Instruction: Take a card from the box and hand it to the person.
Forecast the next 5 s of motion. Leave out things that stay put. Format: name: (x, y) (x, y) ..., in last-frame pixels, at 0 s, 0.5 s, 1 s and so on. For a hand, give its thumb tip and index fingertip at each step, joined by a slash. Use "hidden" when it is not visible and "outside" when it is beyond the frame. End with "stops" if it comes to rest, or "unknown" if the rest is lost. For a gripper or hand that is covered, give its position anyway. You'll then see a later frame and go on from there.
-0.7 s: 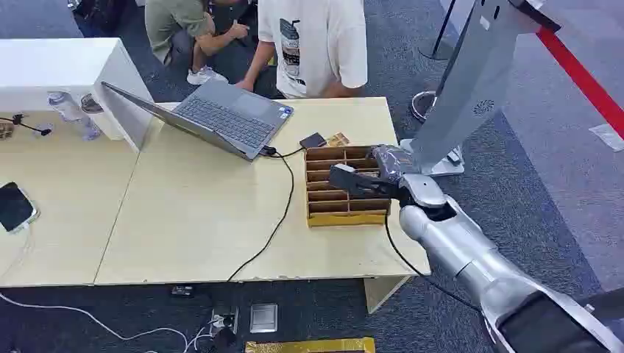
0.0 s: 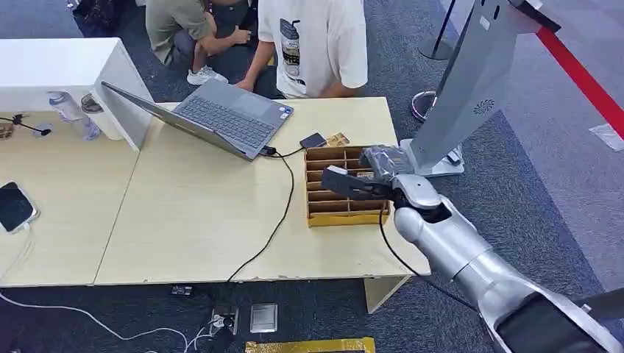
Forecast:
small printed card: (367, 179) (367, 179) (367, 179) (367, 179) (367, 179) (367, 179) (367, 179) (367, 181) (367, 183) (368, 181) (372, 165)
five-fingered robot hand: (370, 176)/(361, 158) (365, 181)/(357, 165) (364, 182)/(354, 162) (364, 182)/(353, 157) (364, 182)/(353, 157) (364, 182)/(355, 160) (365, 182)/(357, 166) (367, 184)/(360, 173) (367, 185)/(360, 176) (367, 183)/(360, 174) (372, 167)/(365, 157)
human hand on the left: (250, 92)/(240, 93) (254, 76)/(241, 82) (257, 76)/(243, 84) (259, 80)/(244, 90) (259, 81)/(245, 92) (259, 81)/(244, 90) (258, 80)/(244, 89) (258, 79)/(244, 89) (259, 79)/(244, 89) stops

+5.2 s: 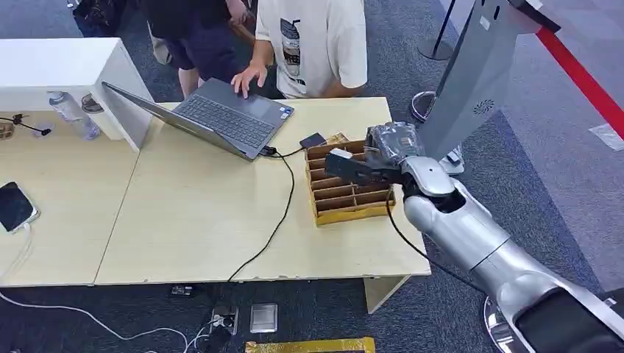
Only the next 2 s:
small printed card: (375, 154) (388, 128) (403, 104) (411, 110) (416, 114)
five-fingered robot hand: (374, 156)/(368, 146) (387, 130)/(380, 120) (402, 108)/(398, 96) (411, 115)/(406, 104) (416, 119)/(410, 109)
human hand on the left: (260, 85)/(246, 97) (261, 84)/(247, 95) (259, 75)/(246, 85) stops
human hand on the right: outside outside (343, 85)/(340, 83) (380, 108)/(383, 110) (403, 121)/(409, 127)

